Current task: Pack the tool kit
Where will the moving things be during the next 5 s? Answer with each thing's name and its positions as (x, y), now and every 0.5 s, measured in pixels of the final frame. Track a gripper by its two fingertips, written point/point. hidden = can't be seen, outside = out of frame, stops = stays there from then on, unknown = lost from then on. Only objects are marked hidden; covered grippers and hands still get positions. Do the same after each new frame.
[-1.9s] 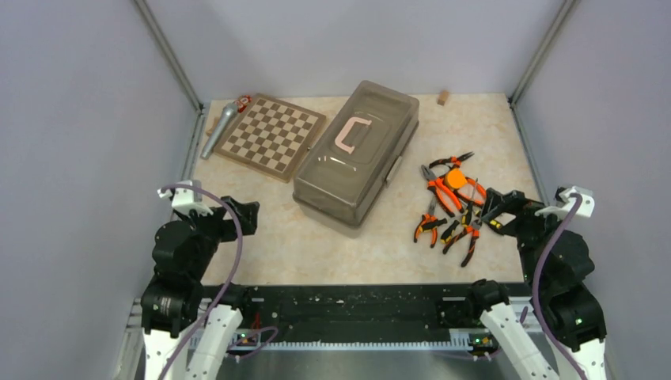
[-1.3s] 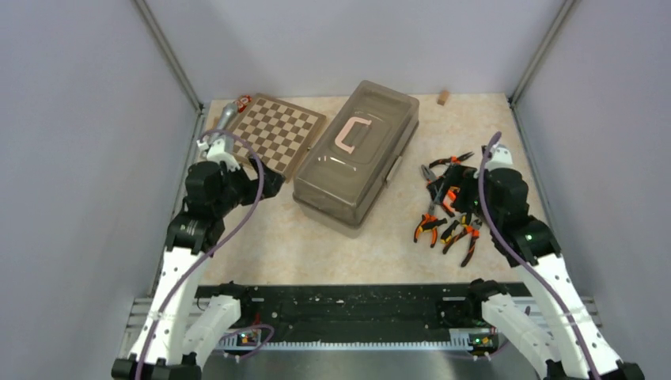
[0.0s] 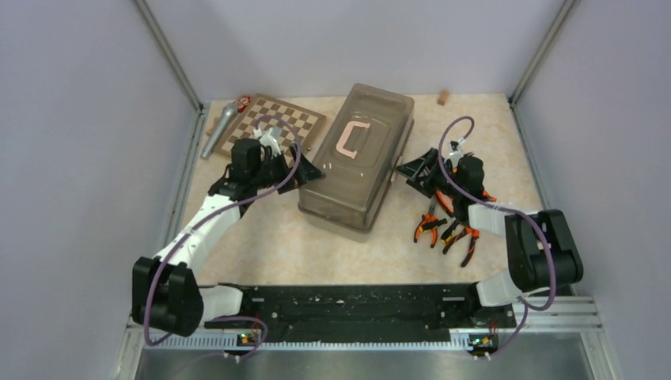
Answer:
robot's left gripper: (306, 183)/(325, 175) (293, 165)/(317, 156) (308, 147)/(334, 141) (310, 145)/(336, 139) (312, 147)/(338, 139) stops
robot's right gripper: (396, 168)/(407, 179) (399, 166)/(402, 177) stops

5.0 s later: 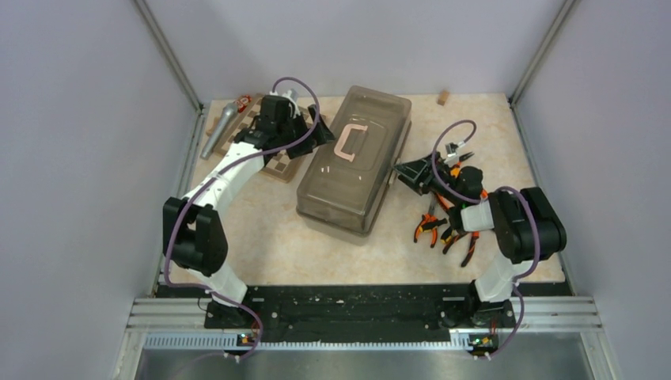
grey-brown plastic toolbox: (353, 161) (352, 159) (357, 157) (359, 160) (356, 165) (353, 170) (349, 175) (348, 176) (349, 176) (347, 179) (350, 183)
robot's left gripper: (314, 152)/(337, 141) (320, 159)/(339, 146) (322, 164)/(333, 147) (329, 190)/(336, 175) (327, 200)/(333, 185) (320, 220)/(326, 207) (296, 229)/(309, 212) (295, 181)/(312, 162) (288, 161)/(306, 142) (291, 152)/(310, 136) (300, 155)/(318, 142)
robot's right gripper: (393, 166)/(398, 175) (390, 164)/(392, 174) (390, 150)/(395, 159) (376, 143)/(388, 144) (364, 149)/(381, 147) (345, 163)/(367, 156) (339, 175)/(362, 165) (354, 158)/(380, 147) (347, 151)/(367, 146) (326, 164)/(346, 157) (335, 163)/(357, 160)

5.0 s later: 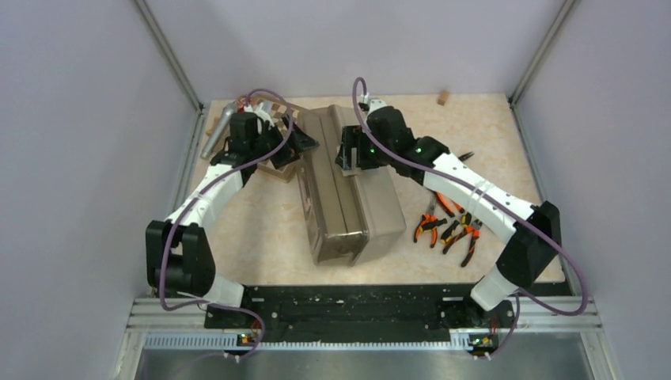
grey-brown plastic toolbox: (350, 184) (350, 184) (353, 184) (354, 184) (355, 184) (355, 184) (355, 184) (361, 183) (370, 186) stops
robot's left gripper: (301, 158)/(319, 145) (309, 167)/(325, 155) (312, 166)/(328, 154) (314, 165)/(330, 153) (315, 164)/(329, 153) (315, 163)/(329, 153) (315, 163)/(330, 153) (320, 165)/(334, 156) (325, 169)/(339, 159) stops
robot's right gripper: (335, 162)/(358, 160) (337, 159)/(357, 157) (341, 160)/(360, 157) (344, 159)/(363, 156) (345, 158)/(364, 153) (344, 157)/(365, 152) (346, 157)/(377, 149) (353, 157)/(385, 149) (363, 157)/(395, 148) (389, 152)/(423, 148) (352, 155)/(378, 151)

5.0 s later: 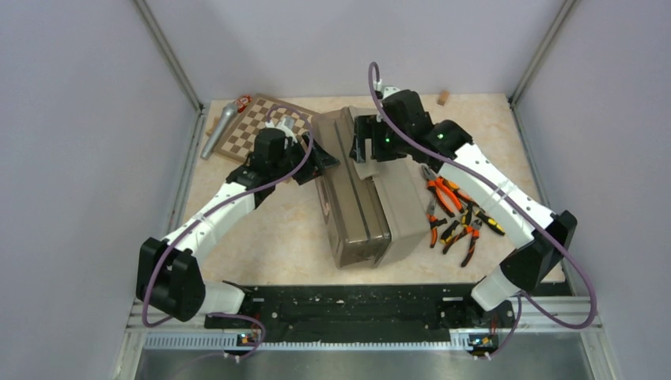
grey-brown plastic toolbox: (370, 186) (371, 186) (374, 186) (380, 184) (383, 183) (385, 183) (386, 182) (387, 182) (389, 183) stops
robot's left gripper: (323, 172)/(338, 162) (323, 173)/(338, 163) (329, 169)/(340, 160) (339, 166)/(351, 157) (342, 163)/(354, 154) (346, 160)/(358, 151) (346, 161)/(359, 152) (346, 161)/(358, 152) (349, 162)/(362, 153) stops
robot's right gripper: (350, 155)/(376, 152) (343, 161)/(372, 153) (361, 164)/(387, 152) (374, 157)/(392, 147) (379, 149)/(398, 140) (375, 156)/(401, 149) (371, 156)/(395, 150) (377, 154)/(397, 151) (379, 155)/(398, 152) (390, 153)/(407, 155) (395, 148)/(418, 155)

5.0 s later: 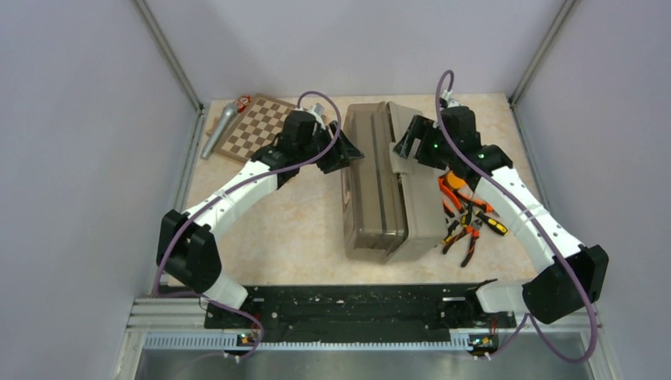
grey-brown plastic toolbox: (393, 181) (393, 181) (395, 181) (397, 180) (397, 180) (398, 179) (402, 177) (374, 175) (317, 175) (303, 180) (315, 180)
robot's left gripper: (350, 163)/(363, 155) (350, 163)/(363, 155) (350, 163)/(364, 155) (349, 162)/(362, 154) (349, 162)/(362, 154) (349, 162)/(362, 154) (345, 163)/(359, 155) (308, 173)/(323, 163) (252, 180)/(275, 167) (224, 184)/(253, 170) (222, 183)/(251, 169)
robot's right gripper: (396, 148)/(420, 155) (397, 143)/(429, 147) (390, 154)/(422, 150) (409, 144)/(442, 142) (417, 155)/(450, 157) (404, 202)/(429, 200) (426, 200)/(437, 199) (443, 200)/(444, 200) (388, 205)/(389, 205) (384, 206)/(385, 206) (396, 215)/(397, 215)

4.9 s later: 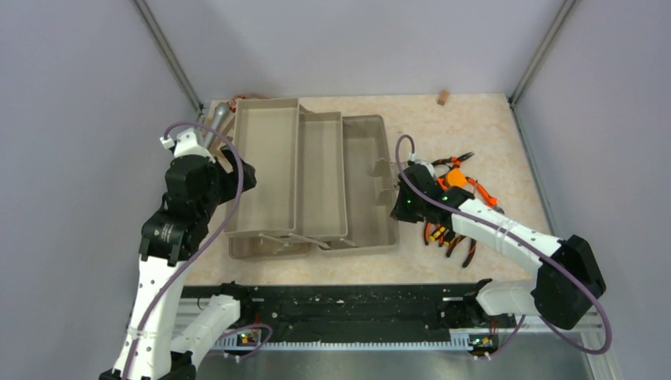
long black and yellow screwdriver: (470, 206) (470, 206) (470, 206) (470, 206) (457, 197) (436, 181) (415, 165) (404, 155) (397, 152) (351, 143) (286, 149)
robot's left gripper: (222, 181)/(251, 168) (225, 192)/(253, 178) (224, 196)/(252, 184) (222, 199)/(251, 188) (224, 201)/(252, 190) (227, 200)/(255, 190) (275, 172)/(299, 168) (351, 164)/(375, 170) (377, 172)/(398, 180) (359, 170)/(368, 173) (273, 167)/(282, 167)
robot's right gripper: (394, 213)/(394, 214) (400, 218)/(413, 221) (455, 184)/(476, 193) (466, 204)/(477, 210) (466, 201)/(472, 205) (474, 190)/(477, 192) (415, 157)/(418, 159) (397, 150)/(399, 152) (391, 149)/(393, 151) (395, 147)/(407, 156) (434, 176)/(454, 188)

